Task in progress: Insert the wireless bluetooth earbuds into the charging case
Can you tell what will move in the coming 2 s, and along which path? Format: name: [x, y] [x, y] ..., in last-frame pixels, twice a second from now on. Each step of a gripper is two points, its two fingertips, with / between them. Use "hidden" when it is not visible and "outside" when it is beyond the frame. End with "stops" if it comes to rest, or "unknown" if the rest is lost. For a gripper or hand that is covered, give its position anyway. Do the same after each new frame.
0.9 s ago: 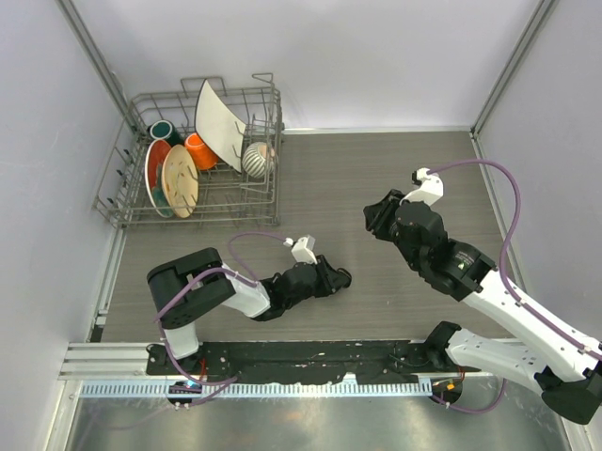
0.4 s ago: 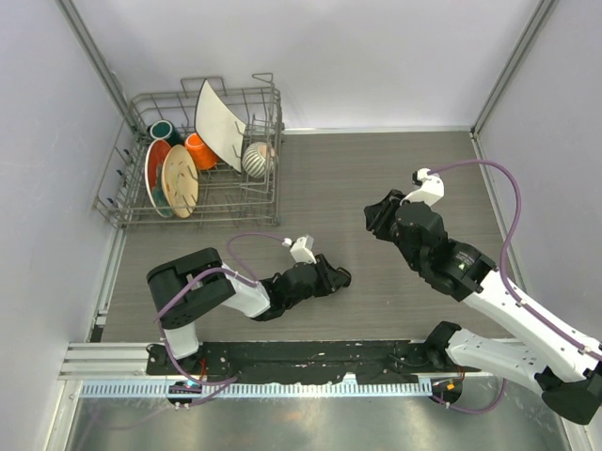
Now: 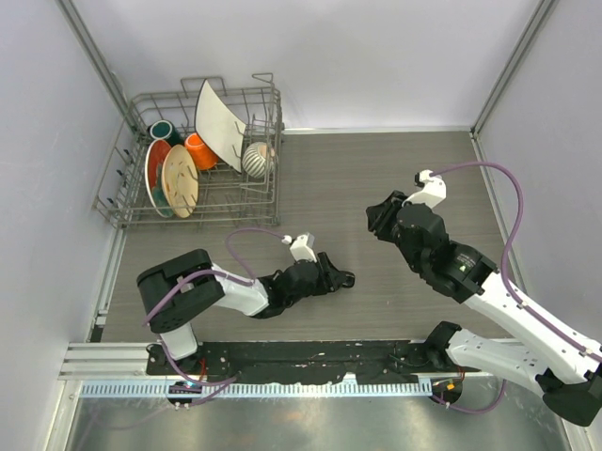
robot's left gripper: [333, 276]/[345, 274] [338, 251]/[360, 255] [283, 233]/[314, 248] [203, 229]/[236, 225] [179, 239]/[208, 226]
robot's right gripper: [370, 209]/[379, 211] [380, 200]/[416, 209] [380, 209]/[415, 214] [407, 212]/[437, 225] [411, 217]/[442, 230]

